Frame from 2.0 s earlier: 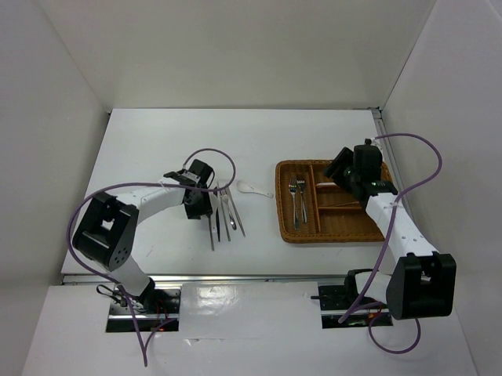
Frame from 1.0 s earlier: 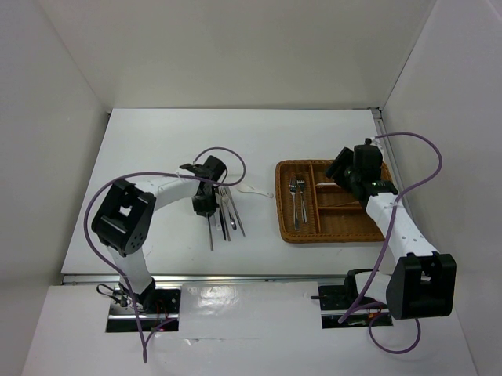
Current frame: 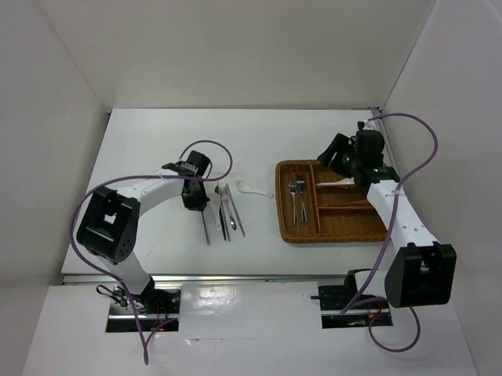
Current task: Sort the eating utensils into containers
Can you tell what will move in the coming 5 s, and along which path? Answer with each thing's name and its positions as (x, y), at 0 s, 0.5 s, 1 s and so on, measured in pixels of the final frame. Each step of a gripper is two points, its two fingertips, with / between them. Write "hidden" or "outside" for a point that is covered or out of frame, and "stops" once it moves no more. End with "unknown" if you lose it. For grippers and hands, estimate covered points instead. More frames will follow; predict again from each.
metal chopstick: (203, 215) (209, 194) (218, 178) (232, 173) (272, 176) (340, 193) (352, 218) (353, 228) (351, 221) stops
robot's left gripper: (201, 209)/(202, 209) (205, 194)/(206, 193) (220, 172)/(221, 172) (235, 170)/(236, 170) (230, 171)/(240, 167) (190, 158)/(205, 149) (189, 161)/(204, 152) (184, 163)/(198, 154) (188, 158)/(202, 151) (198, 169)/(210, 165) (198, 205)/(211, 201)
robot's right gripper: (318, 158)/(332, 165) (266, 176)/(280, 176) (238, 191)/(253, 185) (229, 194)/(243, 188) (249, 178)/(250, 178) (330, 194)/(330, 195) (347, 225)/(347, 226) (348, 226)/(349, 230) (342, 181)/(351, 200) (331, 164)/(345, 180) (325, 155)/(342, 168)

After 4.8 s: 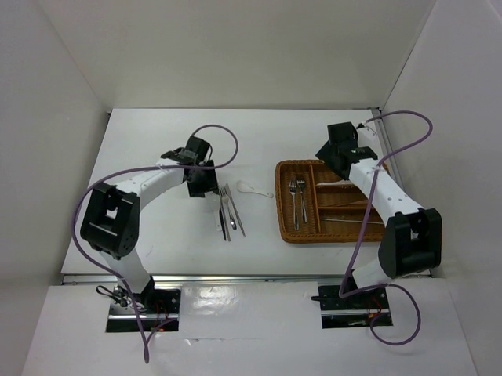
white ceramic spoon: (216, 211) (216, 211) (216, 211) (217, 209) (219, 206) (227, 191) (236, 174) (244, 166) (289, 164) (342, 164) (341, 173)
robot's left gripper: (204, 195)/(217, 192) (202, 205)/(213, 201) (203, 204)/(212, 201) (207, 201)/(213, 199) (215, 196)/(215, 196) (219, 168)/(219, 168) (231, 156)/(231, 156) (236, 155)/(236, 155) (224, 155)/(238, 151) (212, 156)/(227, 151) (209, 159)/(225, 154)
robot's right gripper: (325, 157)/(341, 170) (324, 152)/(342, 163) (321, 149)/(338, 160) (317, 149)/(335, 160) (305, 147)/(322, 157) (256, 165)/(272, 167) (235, 171)/(250, 168) (241, 171)/(243, 171) (283, 158)/(283, 158) (338, 171)/(338, 171) (338, 175)/(338, 175)

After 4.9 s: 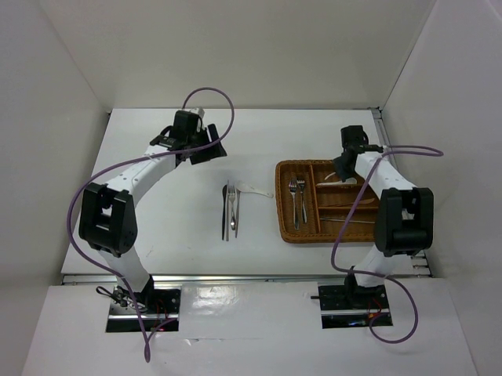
white ceramic spoon: (341, 171) (337, 176) (333, 176) stops
black knife: (224, 212) (224, 212) (224, 212) (224, 212) (224, 212) (224, 212) (224, 212) (221, 212) (222, 194) (234, 167) (244, 164)
robot's left gripper: (210, 159)/(225, 154) (208, 161)/(224, 157) (209, 186)/(225, 183) (211, 196)/(223, 195) (214, 205)/(223, 204) (215, 207)/(224, 207) (218, 207)/(226, 207) (220, 207)/(221, 207) (221, 191)/(222, 191) (232, 161)/(233, 161) (244, 160)/(245, 159)
robot's right gripper: (338, 174)/(338, 174) (334, 166)/(338, 178) (330, 147)/(341, 163) (328, 150)/(341, 164) (330, 154)/(344, 169) (331, 156)/(346, 171) (331, 159)/(346, 174) (325, 159)/(340, 172) (291, 164)/(306, 168) (246, 172)/(259, 169) (243, 173)/(254, 170)

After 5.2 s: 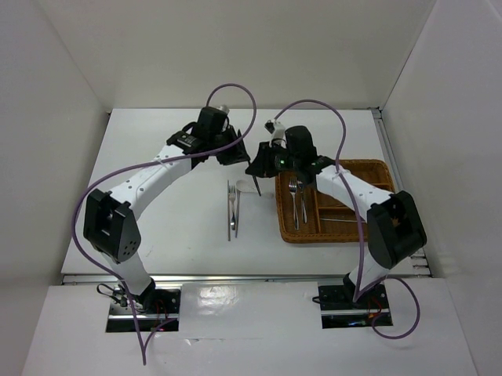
black knife: (249, 163) (283, 160) (345, 175) (351, 194) (347, 200) stops
metal chopstick: (228, 211) (228, 211) (228, 211) (228, 211) (228, 211) (228, 211) (228, 211) (225, 211) (224, 210) (233, 184) (251, 167)
robot's left gripper: (248, 159)/(249, 158) (224, 156)/(239, 150) (205, 157)/(221, 149) (206, 160)/(222, 153) (207, 168)/(223, 162) (222, 187)/(233, 186) (221, 199)/(230, 198) (222, 205)/(229, 205) (223, 203)/(223, 203) (227, 187)/(228, 187) (249, 157)/(250, 157)
robot's right gripper: (246, 171)/(248, 170) (283, 161)/(285, 161) (347, 179)/(348, 181) (347, 196)/(348, 197) (341, 180)/(348, 197) (335, 157)/(345, 173) (331, 157)/(342, 172) (330, 160)/(341, 174) (324, 160)/(335, 174) (289, 161)/(302, 166) (254, 176)/(267, 173)

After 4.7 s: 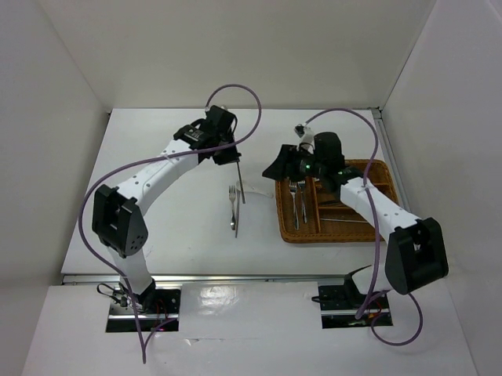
metal chopstick: (239, 168) (260, 165) (274, 158) (346, 181) (355, 215) (353, 227) stops
robot's left gripper: (237, 160)/(238, 160) (259, 157)/(260, 157) (255, 155)/(265, 152) (212, 154)/(226, 147) (211, 156)/(225, 149) (211, 160)/(225, 153) (218, 175)/(231, 172) (219, 201)/(229, 199) (227, 205)/(236, 204) (226, 204)/(231, 204) (227, 205)/(228, 205)
robot's right gripper: (263, 173)/(276, 173) (252, 169)/(264, 167) (267, 163)/(267, 163) (345, 185)/(346, 185) (359, 217)/(359, 218) (357, 218)/(358, 227) (344, 178)/(349, 188) (324, 165)/(331, 171) (321, 165)/(328, 171) (322, 165)/(329, 171) (306, 165)/(314, 169)

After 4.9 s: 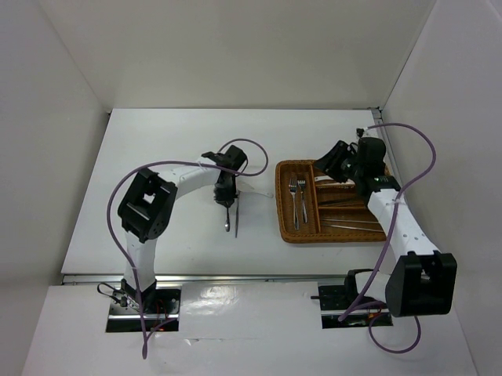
silver fork: (227, 209) (240, 162) (253, 163) (258, 160) (299, 164) (296, 190) (292, 204) stops
silver knife: (238, 211) (238, 211) (238, 211) (238, 211) (238, 211) (238, 211) (238, 211) (238, 211) (237, 211) (233, 210) (219, 206)
robot's left gripper: (227, 206)/(228, 206) (239, 161)/(239, 160) (252, 158)/(253, 158) (256, 159)/(259, 158) (231, 157)/(246, 154) (226, 165)/(241, 163) (225, 179)/(239, 177) (232, 196)/(242, 196) (235, 207)/(242, 208) (235, 211)/(236, 211) (215, 203)/(217, 203)
robot's right gripper: (313, 164)/(321, 169) (266, 181)/(277, 181) (250, 174)/(262, 170) (256, 172)/(256, 172) (297, 175)/(297, 175) (295, 200)/(295, 200) (291, 201)/(300, 201) (291, 181)/(303, 182) (310, 167)/(322, 171) (308, 166)/(320, 171) (293, 164)/(304, 166)

